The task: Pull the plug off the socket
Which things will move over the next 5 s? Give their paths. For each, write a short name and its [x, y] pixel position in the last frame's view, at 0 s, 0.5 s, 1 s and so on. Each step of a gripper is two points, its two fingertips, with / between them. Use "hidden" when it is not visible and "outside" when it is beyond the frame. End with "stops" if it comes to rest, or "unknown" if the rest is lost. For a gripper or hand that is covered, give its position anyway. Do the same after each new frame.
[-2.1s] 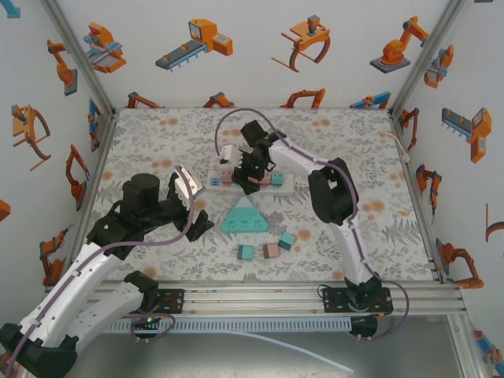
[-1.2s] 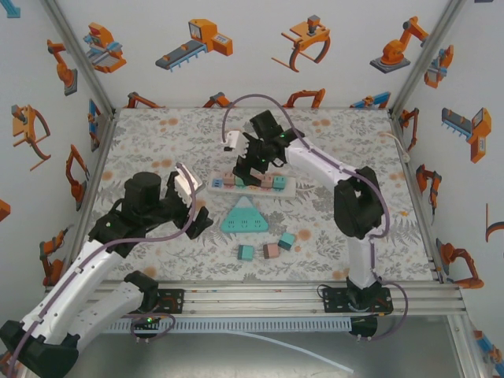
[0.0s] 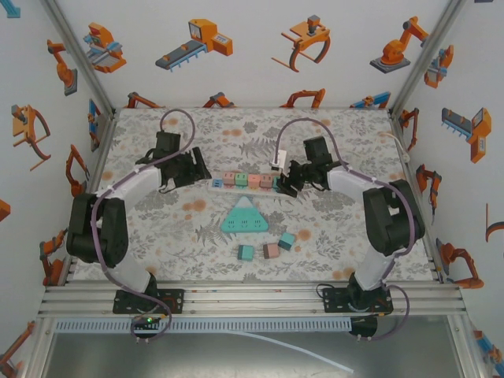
teal plug: [279, 183] [279, 184] [279, 185] [279, 185] [279, 184] [278, 182] [276, 178] [274, 173] [277, 172] [290, 190] [292, 219]
robot's left gripper: [193, 170]/[207, 165] [203, 170]/[214, 166] [207, 172]/[216, 169] [209, 172]/[218, 169] [209, 171]/[218, 170] [208, 171]/[218, 170] [207, 169]/[217, 168] [207, 169]/[218, 167] [205, 170]/[217, 168] [215, 160]/[228, 160] [230, 201]/[236, 225]
robot's right gripper: [271, 185]/[274, 171] [271, 185]/[273, 176] [271, 185]/[272, 177] [271, 184]/[272, 176] [270, 182]/[272, 175] [269, 183]/[271, 176] [267, 180]/[269, 173] [267, 177]/[269, 170] [268, 160]/[272, 153] [299, 173]/[306, 172] [296, 206]/[301, 209]

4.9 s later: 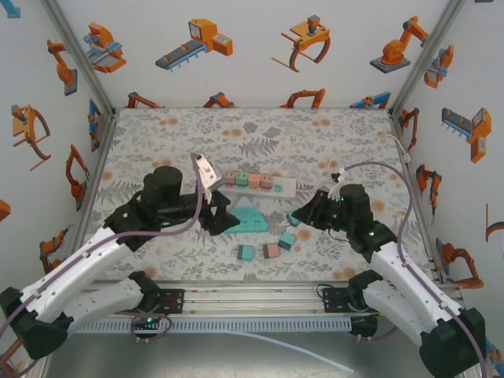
teal plug: [294, 217] [287, 222] [282, 225] stops
robot's left gripper: [233, 194]/[241, 210] [228, 210]/[231, 244] [227, 209]/[230, 243] [225, 206]/[231, 239] [219, 182]/[236, 210] [172, 147]/[202, 154] [164, 151]/[187, 142] [189, 159]/[205, 151] [207, 172]/[218, 168] stops
robot's right gripper: [299, 201]/[305, 203] [289, 207]/[294, 210] [283, 210]/[288, 213] [280, 210]/[291, 215] [293, 181]/[307, 183] [276, 175]/[287, 157] [258, 171]/[262, 154] [255, 179]/[258, 168] stops

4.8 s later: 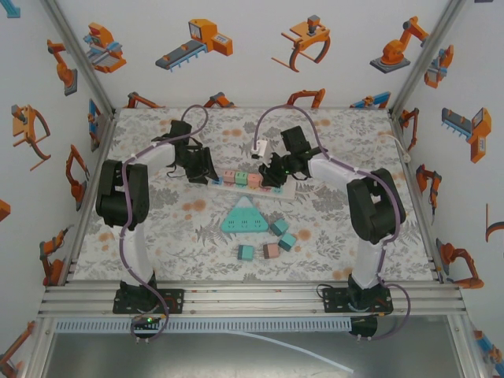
brownish pink plug: [266, 182] [266, 181] [266, 177] [269, 171] [280, 187] [295, 211] [303, 229] stops
robot's left gripper: [208, 173]/[217, 170] [207, 173]/[216, 170] [206, 173]/[216, 170] [202, 174]/[214, 171] [205, 144]/[216, 145] [240, 178]/[244, 208] [249, 196]/[247, 228] [249, 196]/[248, 228] [250, 196]/[249, 227] [241, 177]/[250, 205] [200, 150]/[222, 158]
robot's right gripper: [255, 177]/[257, 170] [254, 178]/[256, 171] [254, 170]/[256, 162] [260, 157]/[266, 151] [304, 174]/[310, 176] [320, 210]/[326, 214] [308, 210]/[313, 214] [302, 210]/[307, 213] [303, 210]/[313, 217] [308, 193]/[322, 195] [275, 172]/[286, 158]

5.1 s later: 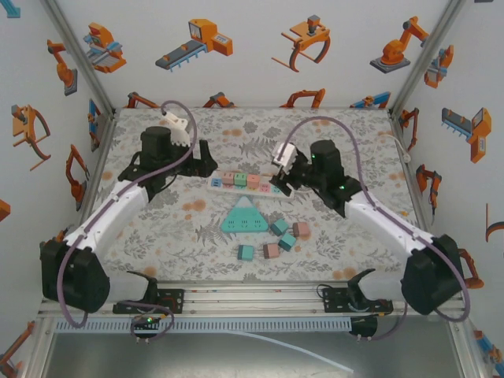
salmon pink plug: [253, 181] [253, 181] [253, 181] [253, 182] [252, 183] [252, 183] [253, 182] [265, 192] [285, 210] [305, 228] [309, 236]
robot's left gripper: [193, 149]/[215, 152] [189, 162]/[205, 158] [196, 169]/[209, 166] [202, 174]/[215, 172] [205, 175]/[217, 172] [207, 175]/[219, 173] [207, 175]/[219, 173] [206, 176]/[218, 174] [204, 155]/[216, 154] [223, 165]/[232, 180] [242, 187]/[243, 214]
robot's right gripper: [265, 173]/[274, 156] [244, 184]/[247, 167] [241, 183]/[243, 174] [241, 183]/[243, 175] [241, 183]/[242, 175] [241, 184]/[243, 177] [241, 184]/[242, 176] [241, 174]/[243, 166] [266, 158]/[273, 153] [315, 198]/[321, 201] [311, 228]/[316, 233]

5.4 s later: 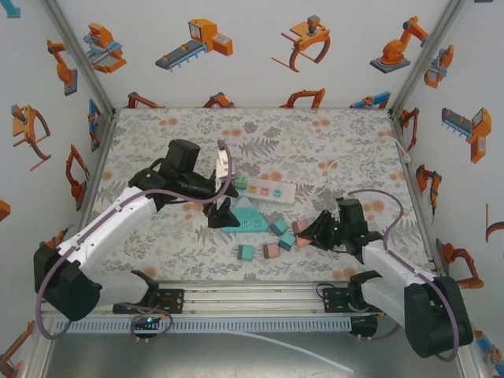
robot's left gripper: [243, 189]/[245, 216] [241, 188]/[245, 214] [234, 178]/[243, 204] [221, 162]/[237, 184] [185, 150]/[209, 151] [186, 157]/[204, 150] [198, 168]/[211, 162] [203, 173]/[214, 170] stops
robot's right gripper: [306, 224]/[311, 229] [305, 223]/[313, 231] [311, 222]/[321, 229] [311, 185]/[324, 185] [270, 161]/[282, 145] [234, 168]/[240, 151] [230, 183]/[235, 169] [230, 182]/[232, 175] stops

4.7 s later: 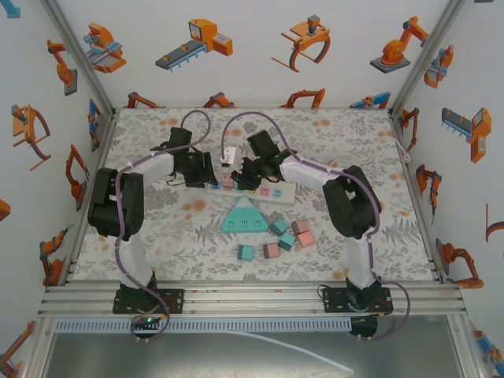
green plug: [240, 182] [240, 182] [239, 182] [237, 174] [253, 164] [286, 187] [323, 217] [320, 225] stops
robot's left gripper: [205, 176]/[216, 174] [205, 175]/[216, 174] [205, 175]/[216, 173] [205, 175]/[216, 173] [205, 163]/[216, 162] [222, 163]/[230, 173] [240, 189]/[238, 217] [241, 193]/[238, 221] [241, 192]/[240, 220] [241, 189]/[241, 216] [233, 172]/[243, 197]
robot's right gripper: [230, 182]/[231, 175] [230, 182]/[231, 175] [230, 182]/[231, 175] [225, 173]/[227, 165] [243, 154]/[249, 150] [304, 174]/[309, 177] [328, 204]/[332, 209] [324, 211]/[328, 217] [322, 211]/[328, 220] [331, 211]/[340, 222] [322, 181]/[336, 184]

